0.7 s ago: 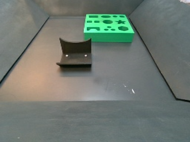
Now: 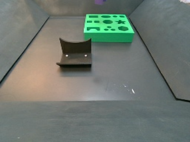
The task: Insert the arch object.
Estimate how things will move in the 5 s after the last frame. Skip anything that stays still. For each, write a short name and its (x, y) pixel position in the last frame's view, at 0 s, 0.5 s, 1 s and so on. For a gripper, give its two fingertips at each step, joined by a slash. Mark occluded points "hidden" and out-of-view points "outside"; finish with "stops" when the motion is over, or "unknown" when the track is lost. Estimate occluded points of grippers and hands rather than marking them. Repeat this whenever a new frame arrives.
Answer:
purple arch block: (100, 1) (101, 2) (102, 2) (102, 4) (99, 7) (95, 9) (94, 11) (92, 13) (89, 16) (86, 18) (84, 20)
green board with shaped holes: (109, 28) (109, 28) (109, 28) (109, 28) (109, 28) (109, 28) (109, 28) (108, 27) (105, 27) (102, 27) (100, 27)
robot gripper: outside outside outside outside outside outside (94, 4)/(94, 2) (92, 7)/(92, 4) (89, 11)/(89, 8) (85, 14)/(86, 11) (84, 15)/(84, 12)

